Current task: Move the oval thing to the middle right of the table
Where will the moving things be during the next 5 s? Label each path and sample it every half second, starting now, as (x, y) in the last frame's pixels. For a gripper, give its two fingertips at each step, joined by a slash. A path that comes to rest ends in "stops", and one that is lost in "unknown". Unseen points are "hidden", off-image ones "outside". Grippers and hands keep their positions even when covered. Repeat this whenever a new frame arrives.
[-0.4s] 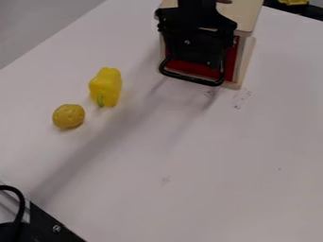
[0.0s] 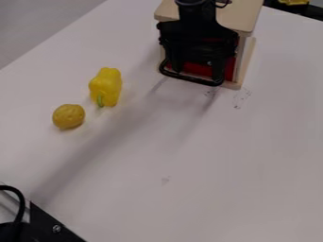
yellow oval potato: (69, 117) (69, 117) (69, 117) (69, 117) (69, 117) (69, 117) (69, 117) (67, 117) (66, 104) (130, 118) (172, 132)
black robot gripper: (177, 72)/(217, 82) (147, 67)/(182, 78) (116, 63)/(148, 74) (87, 75)/(115, 87) (59, 103)/(83, 116) (41, 117)/(66, 131) (57, 114)/(82, 126) (57, 116)/(81, 128) (57, 104)/(82, 117) (119, 118)/(147, 131) (160, 132)/(189, 145)

